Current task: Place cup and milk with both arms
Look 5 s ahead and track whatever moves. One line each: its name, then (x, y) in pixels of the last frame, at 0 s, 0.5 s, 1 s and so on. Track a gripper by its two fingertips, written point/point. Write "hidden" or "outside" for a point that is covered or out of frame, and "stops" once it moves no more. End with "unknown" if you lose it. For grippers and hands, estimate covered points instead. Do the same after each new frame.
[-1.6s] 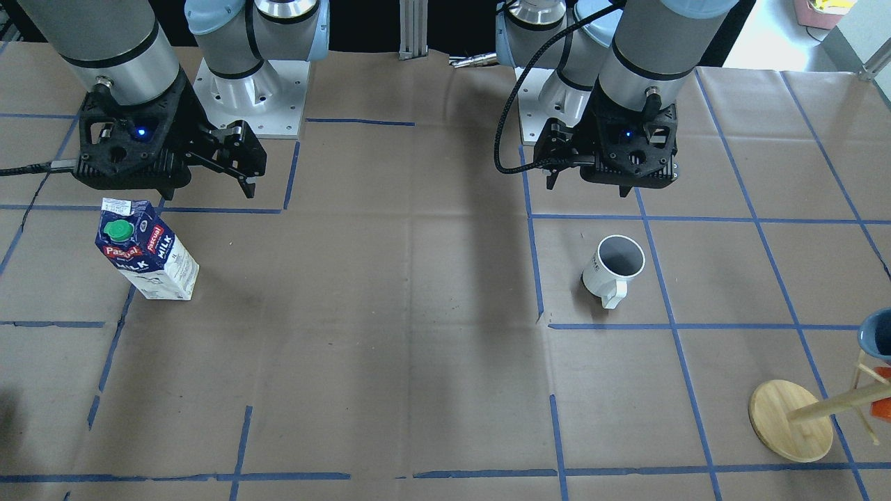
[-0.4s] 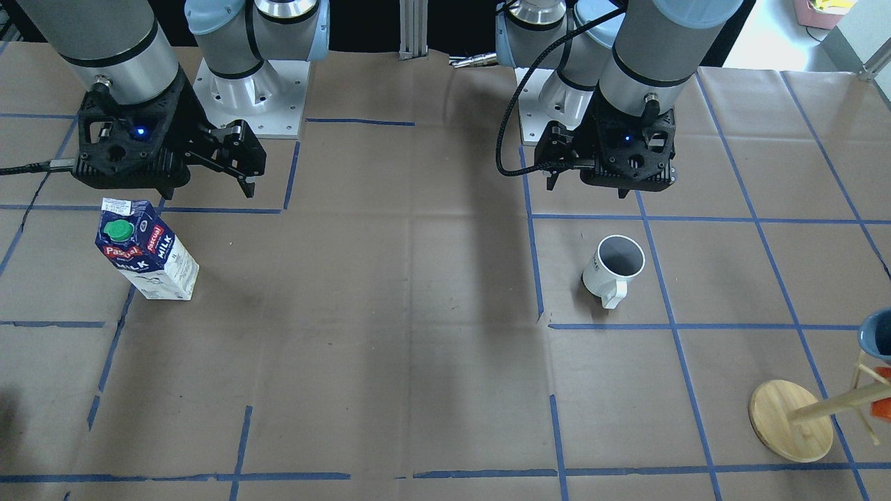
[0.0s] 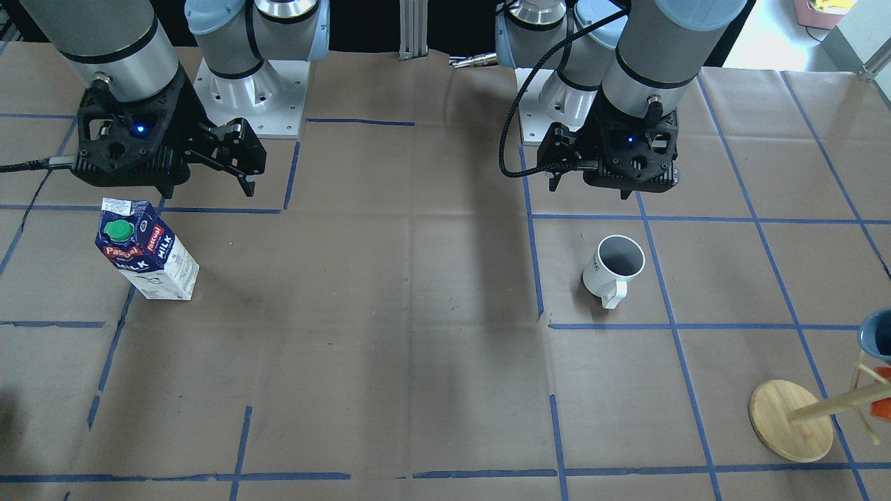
white mug: (614, 270) (614, 270) (614, 270) (614, 270) (614, 270) (614, 270) (614, 270) (616, 295) (597, 327) (505, 380) (451, 408)
robot's left gripper: (619, 195)/(555, 188) (632, 204)/(572, 196) (655, 231)/(598, 223) (676, 244)/(623, 240) (677, 266)/(627, 261) (664, 269)/(620, 265) (647, 262)/(619, 260) (640, 269)/(638, 269) (633, 321)/(631, 321) (546, 382)/(544, 382) (477, 405)/(474, 405)

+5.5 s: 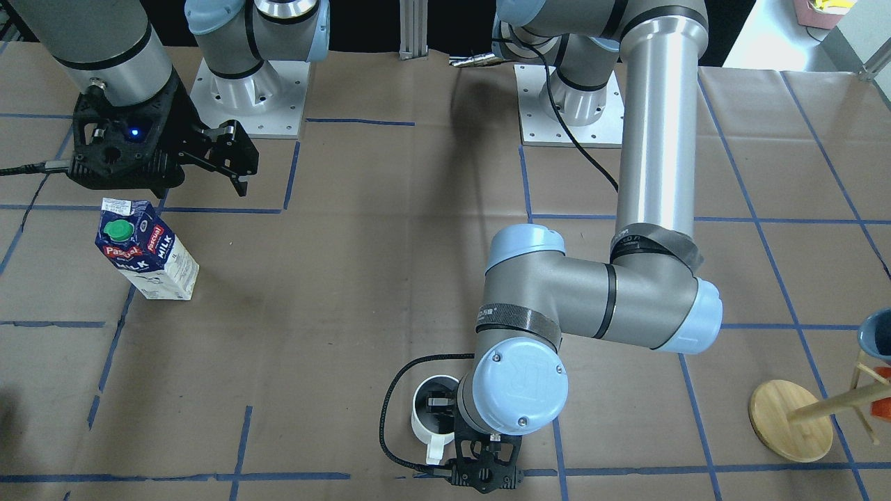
robot's left gripper: (469, 407)/(466, 407) (465, 406)/(463, 406) (470, 404)/(457, 404) (495, 383)/(450, 381) (561, 291)/(496, 286) (603, 185)/(540, 183) (619, 165)/(556, 162) (628, 164)/(566, 163) stops
robot's right gripper: (241, 191)/(167, 192) (229, 192)/(155, 194) (221, 193)/(146, 195) (172, 194)/(96, 198) (112, 199)/(39, 202) (128, 218)/(61, 220) (150, 235)/(88, 237) (161, 233)/(102, 235) (158, 230)/(99, 231) (148, 238)/(105, 238) (138, 240)/(102, 239)

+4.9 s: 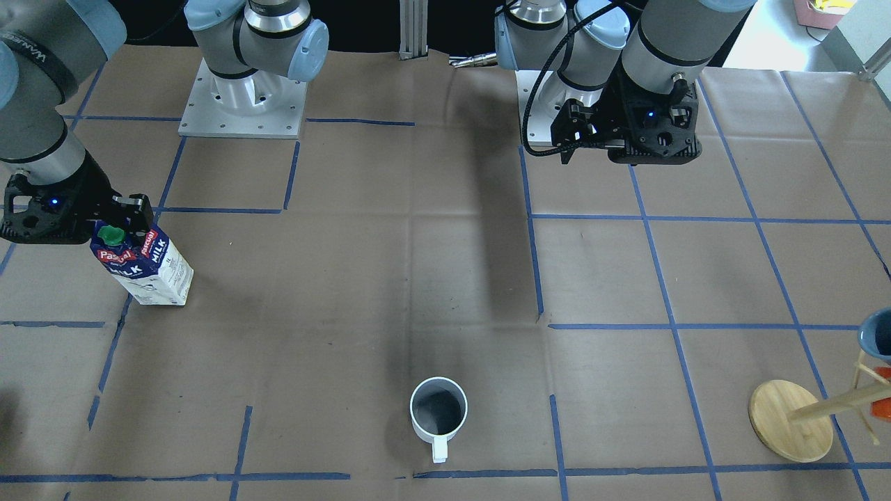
blue and white milk carton: (142, 259) (124, 264) (140, 283) (245, 342) (350, 402) (364, 404) (375, 405) stops
robot's right gripper: (141, 240)/(104, 239) (109, 240)/(68, 238) (123, 253)/(80, 252) (211, 314)/(165, 317) (362, 388)/(320, 391) (398, 400)/(359, 402) (393, 399)/(346, 401) (356, 366)/(282, 371) (269, 266)/(190, 270) (235, 195)/(161, 194) (237, 173)/(167, 168)

